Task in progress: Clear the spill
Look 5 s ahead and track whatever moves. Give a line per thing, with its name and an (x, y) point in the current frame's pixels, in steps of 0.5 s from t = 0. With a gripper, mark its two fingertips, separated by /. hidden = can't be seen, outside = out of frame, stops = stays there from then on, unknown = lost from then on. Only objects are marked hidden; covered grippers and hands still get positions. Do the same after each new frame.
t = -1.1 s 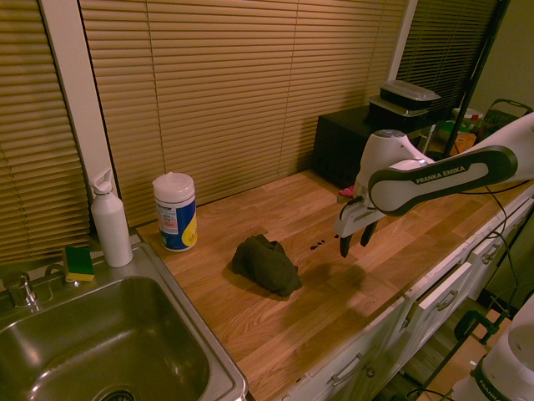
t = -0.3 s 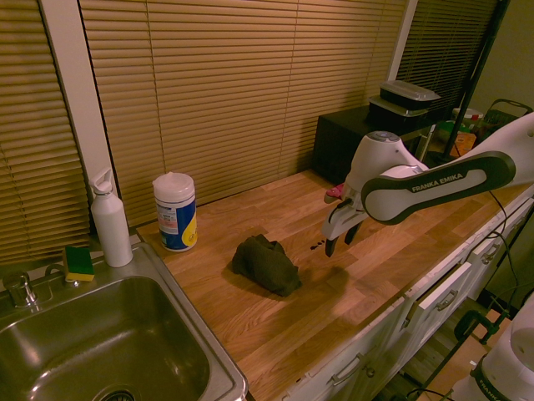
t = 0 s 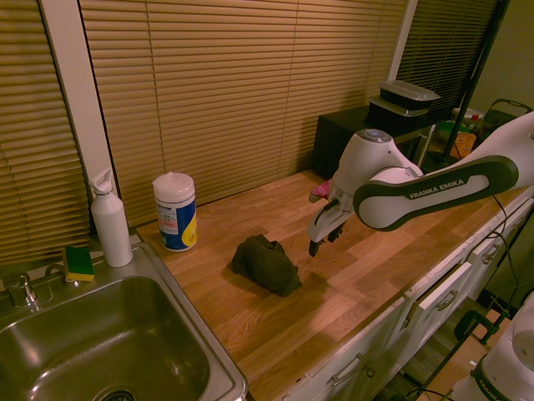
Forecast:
dark green cloth: (266, 265) (266, 265) (266, 265) (266, 265) (268, 264) (271, 262) (278, 254) (289, 247) (310, 238) (327, 229) (340, 223)
gripper: (331, 238)/(314, 252) (304, 243)/(287, 260) (279, 246)/(261, 264) (269, 252)/(249, 268) (271, 250)/(252, 264) (271, 249)/(262, 255) (279, 240)/(276, 242) (294, 235)/(291, 236) (312, 227)/(309, 228) (330, 219)/(328, 220) (349, 212)/(346, 212)

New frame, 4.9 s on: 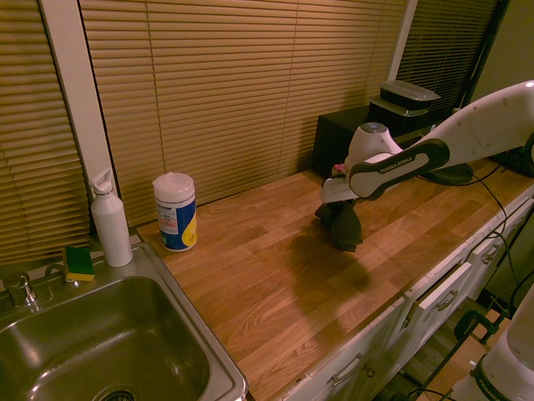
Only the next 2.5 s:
dark green cloth: (340, 223) (338, 224) (316, 238) (293, 255) (280, 261) (272, 263)
gripper: (346, 213)/(343, 213) (340, 214)/(337, 215) (313, 226)/(311, 228) (292, 241)/(289, 242) (273, 247)/(270, 249) (266, 250)/(263, 252)

